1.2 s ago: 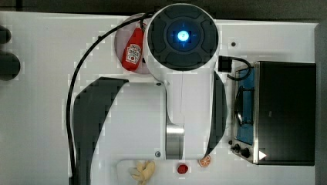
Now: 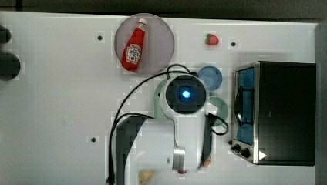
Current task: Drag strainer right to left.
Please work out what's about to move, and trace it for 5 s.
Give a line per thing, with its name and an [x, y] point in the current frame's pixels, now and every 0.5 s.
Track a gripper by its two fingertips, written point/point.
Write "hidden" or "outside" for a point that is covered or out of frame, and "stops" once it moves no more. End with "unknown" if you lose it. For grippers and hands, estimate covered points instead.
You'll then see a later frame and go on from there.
green oval strainer: [176, 109] [176, 109] [175, 109] [165, 110] [152, 111] [132, 109] [112, 110] [100, 112] [88, 110] [72, 108] [65, 109]
gripper: [179, 123]/[170, 97] [170, 130]/[167, 109] [164, 127]/[163, 106] [159, 123]/[158, 102] [138, 125]/[136, 104] [115, 120]/[112, 100] [101, 119]/[99, 99] [88, 124]/[88, 104] [70, 117]/[72, 97] [58, 119]/[58, 98] [56, 127]/[53, 106]

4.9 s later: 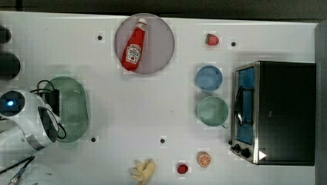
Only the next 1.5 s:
gripper: [52, 124]/[52, 103] [72, 123]/[63, 101] [175, 87]/[153, 52] [291, 133]/[280, 95]

